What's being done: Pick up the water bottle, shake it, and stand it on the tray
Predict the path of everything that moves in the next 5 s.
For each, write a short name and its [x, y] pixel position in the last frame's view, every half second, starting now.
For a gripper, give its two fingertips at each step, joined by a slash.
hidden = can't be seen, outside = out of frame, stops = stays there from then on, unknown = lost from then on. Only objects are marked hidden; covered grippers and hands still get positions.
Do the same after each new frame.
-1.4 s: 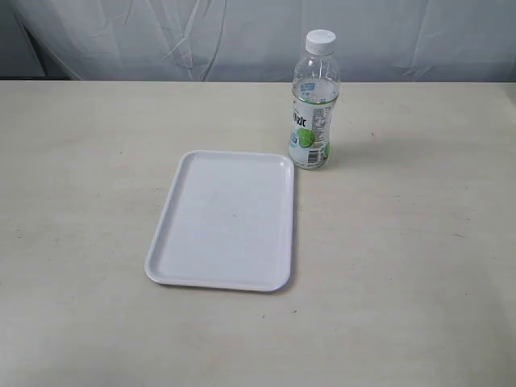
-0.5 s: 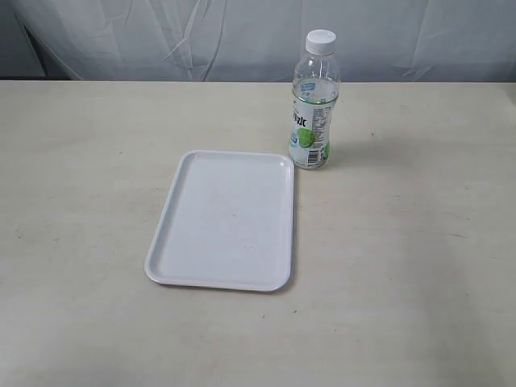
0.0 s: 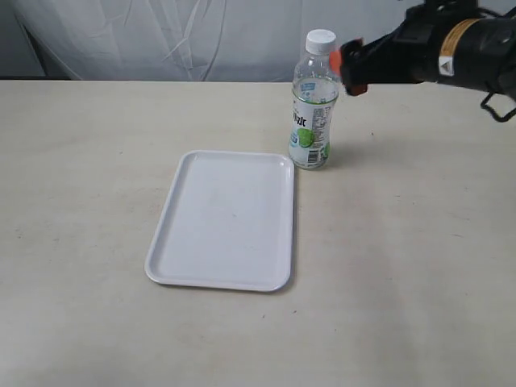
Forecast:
clear water bottle with white cap: [314, 101] [314, 101] [314, 101] [314, 101] [315, 101] [334, 41] [240, 81] [228, 78] [231, 66] [253, 121] [249, 50]
robot's right gripper: [333, 60]/[404, 32] [285, 79]/[343, 51] [280, 79]/[335, 53] [278, 99]/[330, 74] [287, 97]/[330, 80] [309, 61]/[351, 46] [210, 53]/[265, 30] outside outside [202, 115]/[255, 78] [209, 36]/outside

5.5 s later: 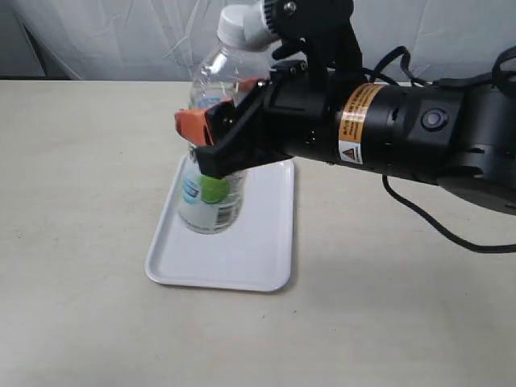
clear water bottle with white cap: [223, 121] [280, 111] [222, 126] [267, 97] [266, 91] [223, 102] [222, 107] [247, 110] [256, 145] [255, 159] [256, 159]
robot's right gripper: [176, 118]/[231, 89] [246, 109]/[298, 84] [209, 107]/[264, 81] [284, 58]/[339, 47] [150, 160]/[194, 97] [235, 67]/[292, 51] [182, 105]/[238, 67] [236, 81]/[290, 59] [225, 153]/[267, 126] [221, 157]/[264, 128] [216, 67]/[270, 37]

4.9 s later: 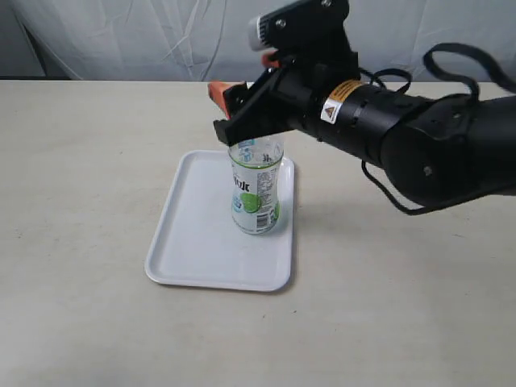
robot's right gripper: [214, 93]/[267, 63] outside [343, 86]/[343, 86] [393, 26]/[393, 26] outside outside outside stops

